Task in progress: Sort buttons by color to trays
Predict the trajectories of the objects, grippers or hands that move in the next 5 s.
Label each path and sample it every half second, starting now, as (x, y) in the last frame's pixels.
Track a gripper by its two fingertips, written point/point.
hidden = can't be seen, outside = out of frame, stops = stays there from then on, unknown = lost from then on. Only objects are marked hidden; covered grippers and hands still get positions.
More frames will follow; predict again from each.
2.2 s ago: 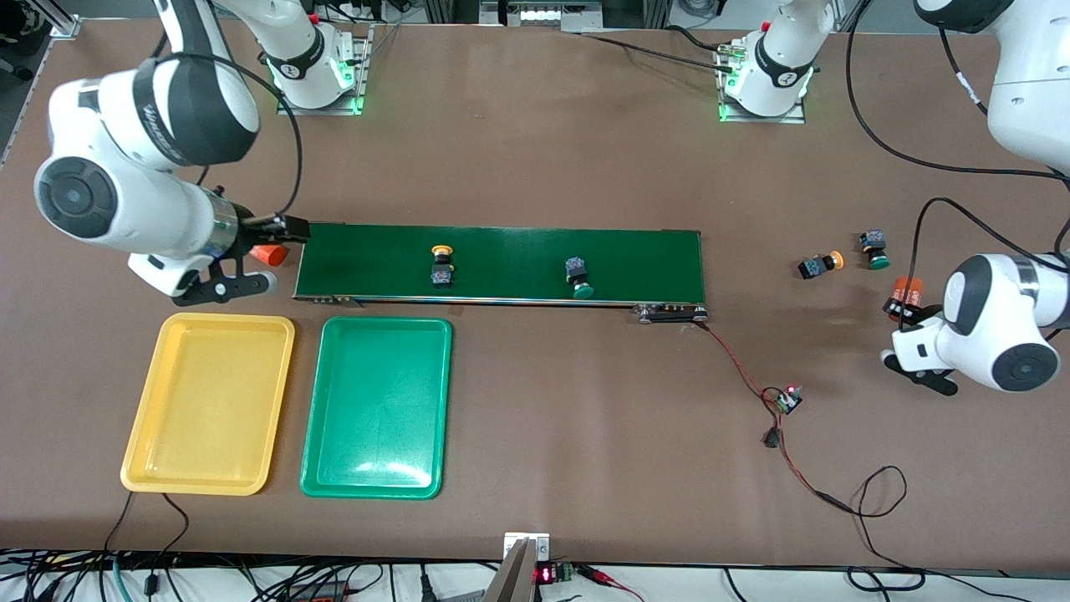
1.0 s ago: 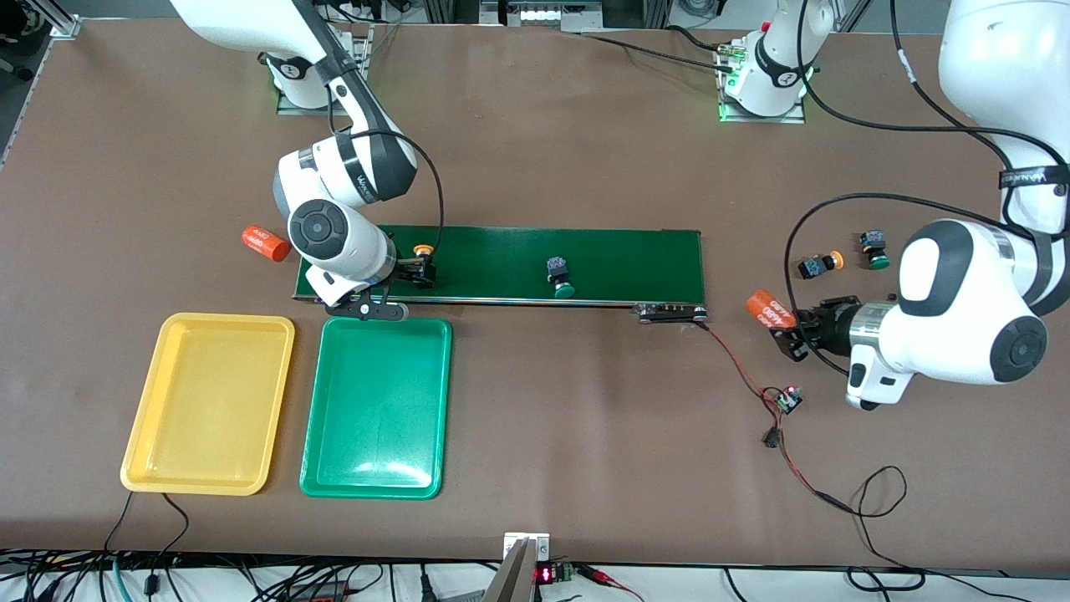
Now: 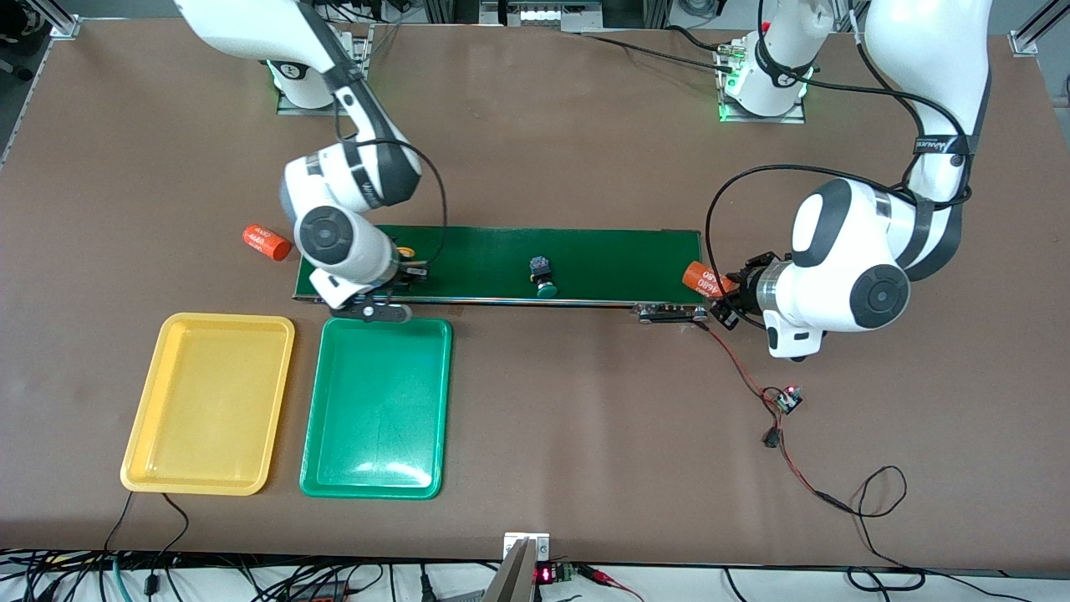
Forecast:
yellow push button: (406, 264) (343, 281) (279, 299) (228, 323) (229, 366) stops
green push button: (542, 278) (533, 277) (525, 276) (517, 276) (508, 276) (498, 276) (491, 276) (483, 276) (475, 275) (468, 274) (451, 277)
orange cylinder: (707, 281) (700, 280) (693, 279) (687, 277) (682, 272) (674, 271) (665, 270) (658, 269) (650, 269) (640, 268) (631, 268)
robot's left gripper: (711, 300)/(727, 279) (700, 293)/(715, 274) (691, 300)/(708, 281) (682, 308)/(713, 276) (683, 314)/(714, 282) (705, 318)/(742, 289) (777, 301)/(827, 297) (836, 291)/(886, 306) (823, 282)/(865, 306) (814, 262)/(853, 286) (805, 243)/(842, 268)
robot's right gripper: (391, 277)/(411, 279) (263, 293)/(283, 296) (229, 287)/(249, 290) (216, 334)/(237, 336) (217, 374)/(237, 376) (208, 372)/(241, 375) (197, 344)/(247, 346) (305, 299)/(357, 303) (415, 262)/(465, 262) (440, 266)/(484, 264) (446, 271)/(466, 270)

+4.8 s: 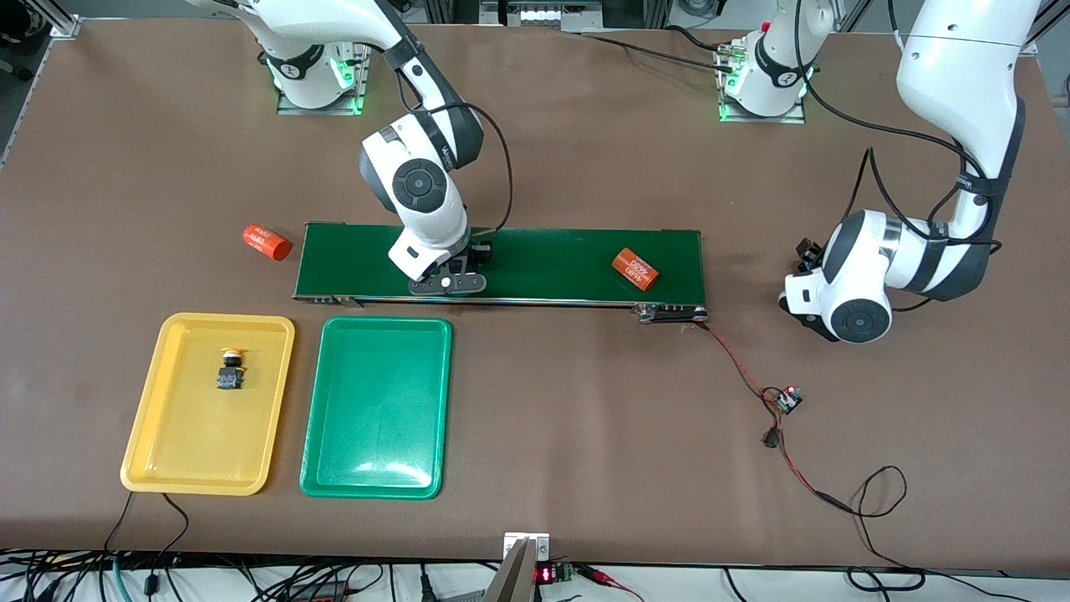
green push button: (465, 274) (432, 280) (365, 342) (342, 367) (346, 369) stops
yellow push button: (821, 264) hidden hidden hidden hidden (816, 281) (764, 293) (705, 288) (678, 280) (674, 278) (666, 278)
orange cylinder: (635, 268) (625, 268) (617, 268) (608, 268) (599, 268) (590, 268) (580, 266) (572, 266) (564, 265) (557, 263) (549, 263)
robot's left gripper: (813, 248)/(851, 272) (800, 241)/(836, 266) (798, 248)/(832, 272) (794, 250)/(826, 273) (804, 259)/(820, 270) (803, 281)/(824, 288) (755, 297)/(777, 298) (684, 305)/(705, 302) (664, 285)/(684, 283) (659, 291)/(700, 286) (677, 314)/(725, 302)
robot's right gripper: (443, 268)/(474, 266) (422, 287)/(443, 287) (333, 351)/(354, 353) (333, 369)/(353, 371) (337, 366)/(357, 366) (316, 359)/(364, 358) (209, 317)/(264, 316) (142, 267)/(203, 266) (158, 270)/(218, 268) stops

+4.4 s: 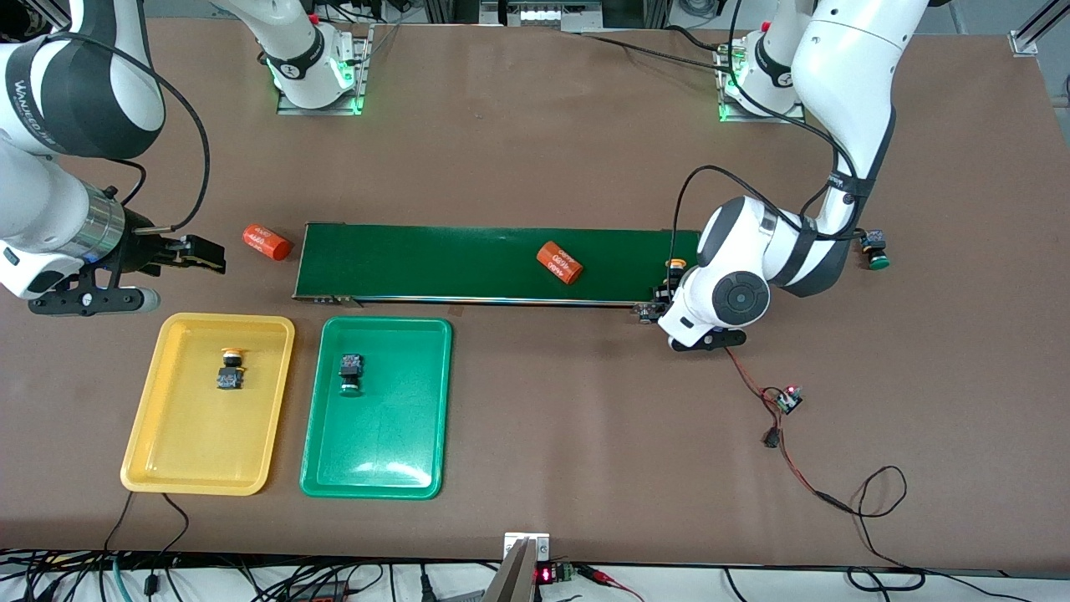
yellow push button: (675, 278) (667, 278) (658, 278) (650, 278) (641, 278) (633, 278) (625, 278) (617, 278) (610, 278) (602, 278) (594, 278)
orange cylinder: (558, 263) (550, 263) (541, 263) (533, 263) (524, 263) (516, 262) (508, 261) (500, 261) (493, 261) (486, 261) (478, 261)
robot's left gripper: (661, 289)/(699, 285) (666, 314)/(713, 302) (793, 300)/(848, 296) (839, 289)/(892, 285) (856, 284)/(907, 278) (856, 275)/(904, 271) (862, 268)/(911, 264) (863, 259)/(911, 255) (858, 261)/(902, 256) (857, 262)/(886, 259) (859, 262)/(881, 260)

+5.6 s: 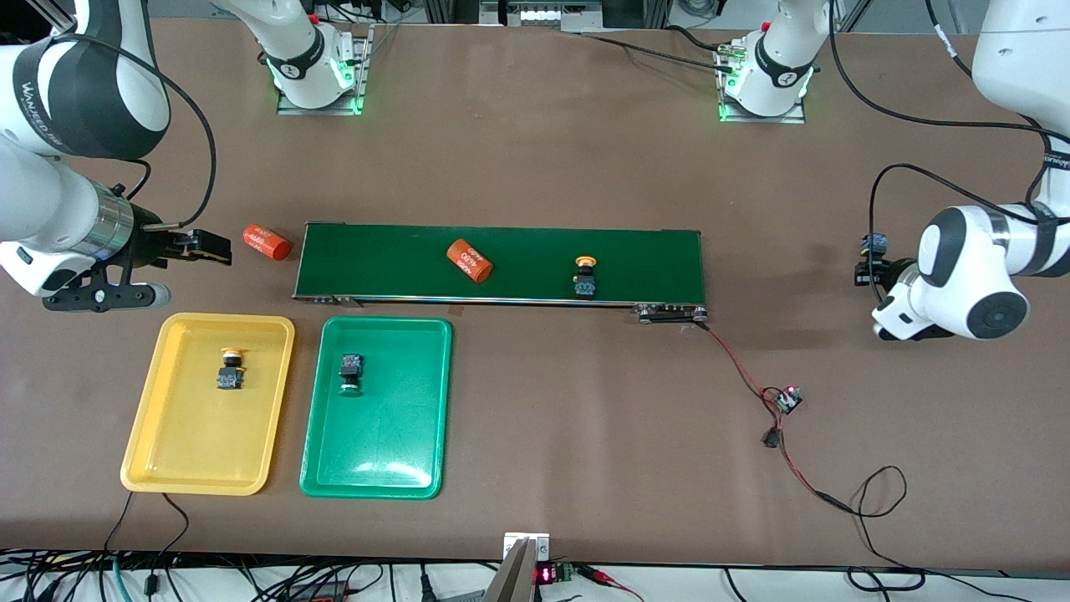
yellow push button: (585, 278) (577, 278) (568, 276) (560, 276) (551, 276) (542, 276) (534, 276) (525, 276) (516, 276) (506, 276) (498, 276)
green push button: (876, 254) (808, 274) (739, 279) (690, 282) (670, 278) (663, 278) (653, 278) (644, 278) (635, 278) (626, 278) (617, 278)
orange cylinder: (470, 261) (461, 259) (453, 259) (443, 259) (436, 259) (428, 259) (420, 258) (412, 258) (402, 258) (394, 257) (386, 255)
robot's left gripper: (860, 267)/(881, 265) (796, 292)/(817, 287) (728, 297)/(749, 292) (674, 295)/(693, 290) (659, 293)/(681, 287) (649, 312)/(693, 295) (725, 326)/(779, 318) (849, 323)/(909, 312) (895, 287)/(960, 275) (897, 250)/(964, 240) (916, 221)/(983, 210)
robot's right gripper: (167, 262)/(226, 259) (167, 262)/(226, 259) (167, 262)/(226, 259) (167, 261)/(226, 259) (167, 261)/(226, 259) (167, 261)/(226, 259) (167, 261)/(226, 259) (199, 259)/(258, 257) (218, 265)/(277, 263) (226, 265)/(284, 263) (255, 281)/(312, 281)

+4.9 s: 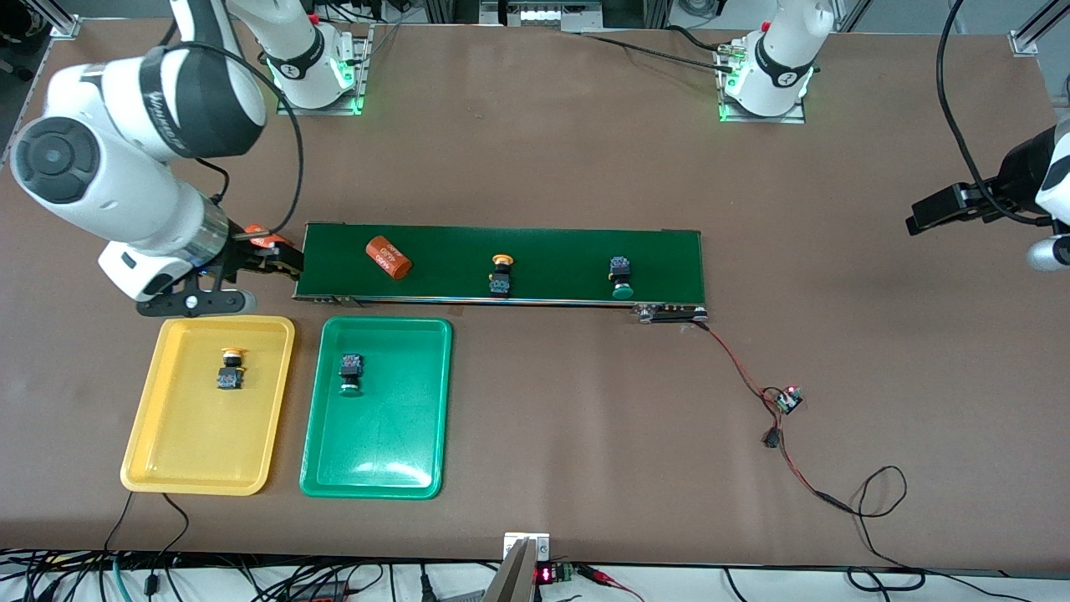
yellow push button: (500, 276) (492, 276) (485, 275) (477, 275) (472, 274) hidden (301, 321) (278, 332) (245, 349) (212, 365) (202, 370)
green push button: (620, 278) (611, 278) (602, 278) (593, 278) (585, 277) (576, 276) (568, 276) (560, 276) (552, 276) (544, 276) (537, 276)
orange cylinder: (388, 256) (381, 255) (375, 253) (369, 251) (362, 249) (355, 247) (347, 246) (340, 245) (333, 245) (326, 244) (321, 243)
robot's left gripper: (909, 228)/(977, 217) (924, 219)/(987, 207) (900, 231)/(963, 221) (871, 239)/(934, 232) (878, 244)/(940, 236) (890, 247)/(950, 238) (892, 245)/(954, 243) (885, 262)/(947, 261) (858, 262)/(920, 262) (855, 262)/(918, 261) (863, 254)/(928, 253)
robot's right gripper: (235, 277)/(293, 274) (333, 277)/(387, 281) (413, 279)/(460, 288) (438, 281)/(483, 290) (437, 286)/(478, 294) (444, 285)/(463, 288) (332, 321)/(354, 324) (208, 366)/(230, 368) (175, 374)/(197, 377) (178, 373)/(209, 376) (158, 379)/(211, 381)

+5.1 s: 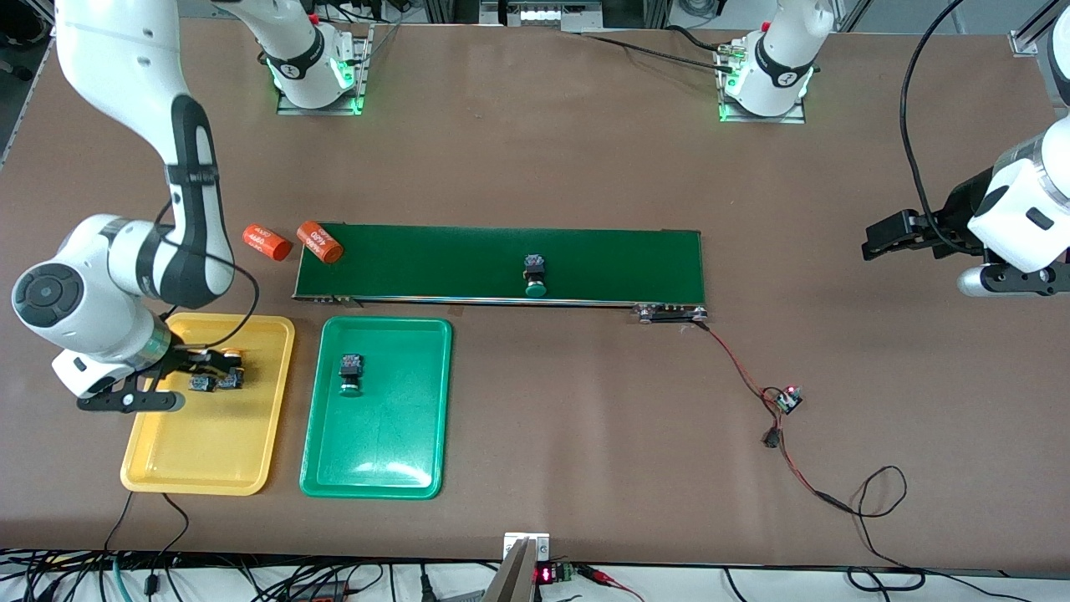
green push button: (535, 276) (527, 276) (518, 276) (510, 274) (503, 273) (501, 273) (498, 273) (441, 302) (384, 357) (389, 359) (395, 360)
orange cylinder: (319, 242) (313, 241) (305, 240) (287, 256) (269, 271) stops
robot's left gripper: (864, 253)/(929, 253) (873, 274)/(935, 271) (879, 286)/(940, 283) (892, 284)/(956, 286) (891, 284)/(956, 286) (886, 289)/(950, 291) (888, 291)/(952, 293) (888, 292)/(952, 293) (889, 292)/(953, 293) (889, 292)/(953, 293) (897, 292)/(962, 293)
robot's right gripper: (164, 375)/(217, 376) (250, 343)/(302, 340) (379, 294)/(429, 300) (435, 271)/(484, 273) (466, 270)/(512, 270) (472, 270)/(510, 271) (477, 272)/(496, 272) (423, 311)/(444, 314) (364, 363)/(385, 365) (375, 364)/(396, 364) (366, 364)/(403, 363)

